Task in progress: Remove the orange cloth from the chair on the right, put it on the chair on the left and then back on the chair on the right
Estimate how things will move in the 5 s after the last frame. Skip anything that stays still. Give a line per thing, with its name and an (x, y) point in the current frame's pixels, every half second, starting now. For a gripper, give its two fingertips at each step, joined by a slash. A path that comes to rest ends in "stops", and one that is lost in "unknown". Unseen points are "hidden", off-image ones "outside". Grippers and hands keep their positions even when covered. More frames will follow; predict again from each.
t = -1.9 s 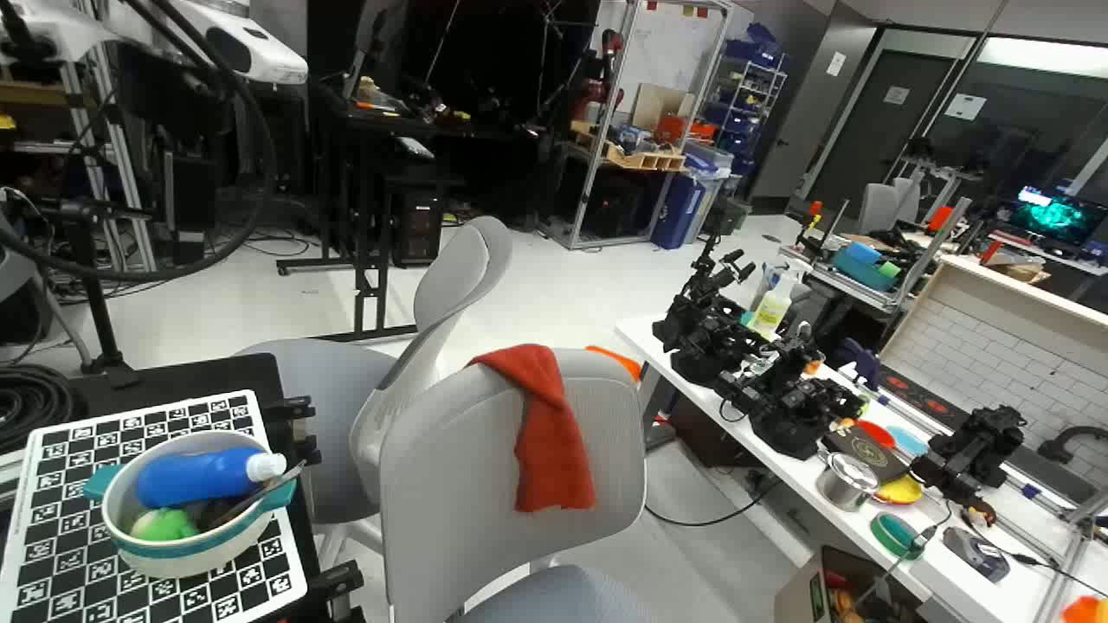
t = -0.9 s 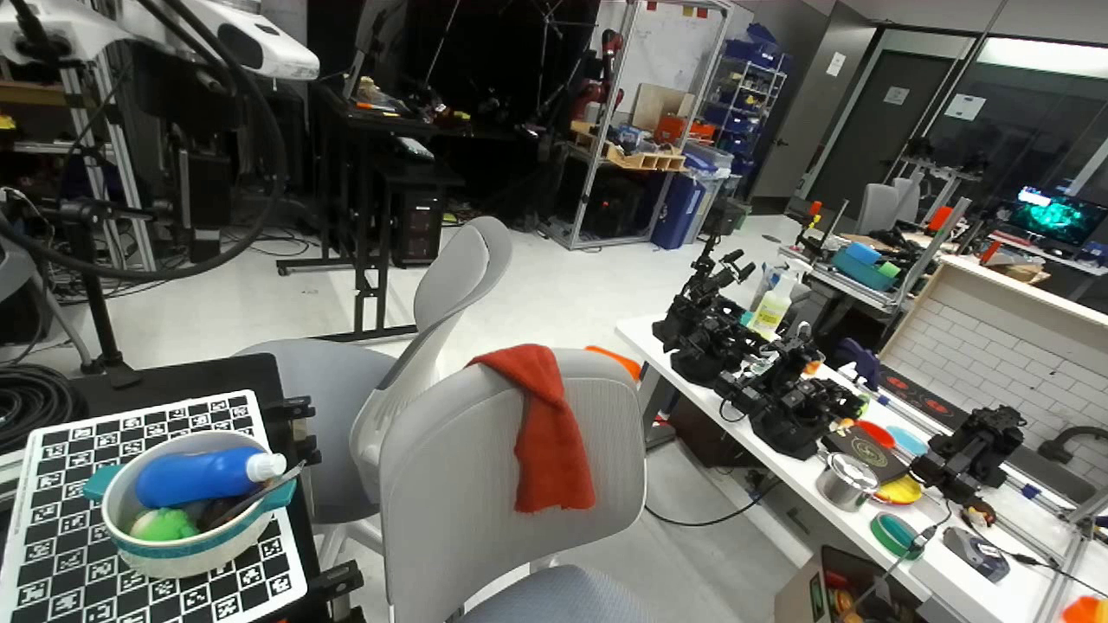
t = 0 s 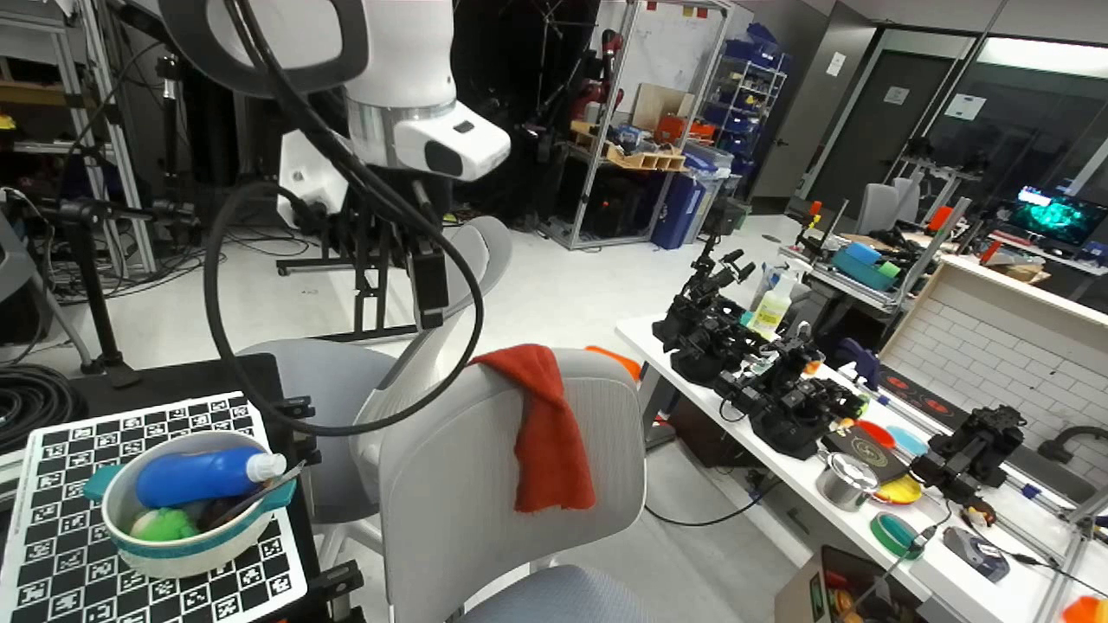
orange cloth: (544, 424) (544, 424) (544, 424) (544, 424) (542, 419) (540, 413) (537, 394) (532, 342) (526, 289) (539, 222) (550, 147)
gripper: (432, 324)/(417, 278) (475, 364)/(476, 316) (504, 384)/(513, 336) (530, 404)/(540, 356) (543, 405)/(549, 380) (551, 403)/(552, 399) (544, 358)/(544, 354) (550, 295)/(551, 291) (532, 238)/(532, 234) (550, 178)/(549, 175) (571, 83)/(570, 80)

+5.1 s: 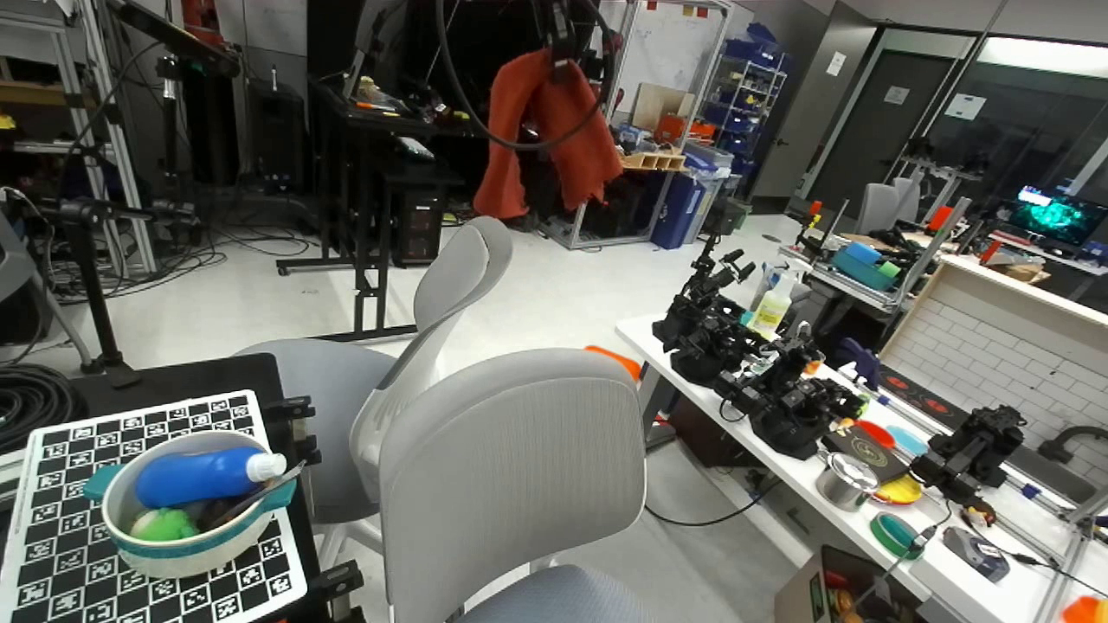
orange cloth: (547, 130) (516, 178) (509, 230) (497, 264) (496, 274) (494, 275) (491, 274) (490, 276) (519, 265) (562, 248) (606, 230)
gripper: (562, 79)/(561, 77) (529, 138)/(528, 136) (527, 193)/(527, 191) (513, 220)/(510, 212) (509, 222)/(501, 199) (504, 234)/(494, 205) (495, 244)/(486, 215) (499, 254)/(493, 236) (500, 247)/(499, 245) (534, 229)/(534, 227) (618, 187)/(618, 185)

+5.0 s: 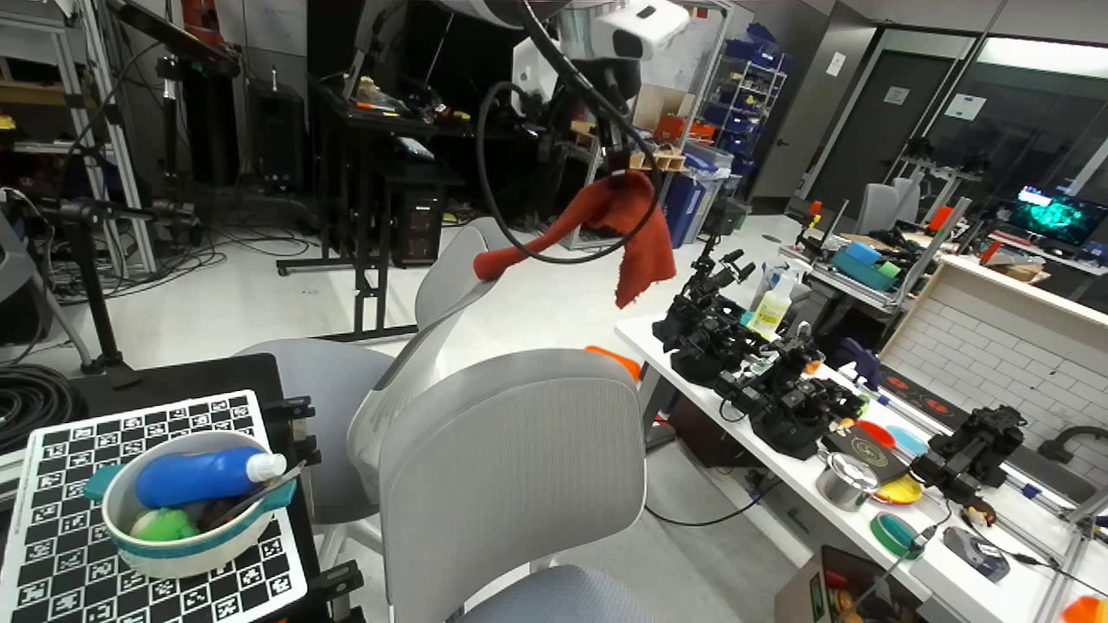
orange cloth: (606, 230) (664, 261) (625, 257) (551, 264) (548, 283) (565, 304) (567, 341) (573, 369) (565, 379) (558, 388) (552, 396)
gripper: (618, 187)/(618, 185) (670, 191)/(670, 189) (634, 190)/(634, 187) (559, 207)/(559, 205) (555, 229)/(555, 227) (562, 244)/(562, 242) (558, 283)/(558, 281) (570, 312)/(570, 310) (566, 290)/(566, 288) (554, 287)/(554, 284) (558, 297)/(560, 275)

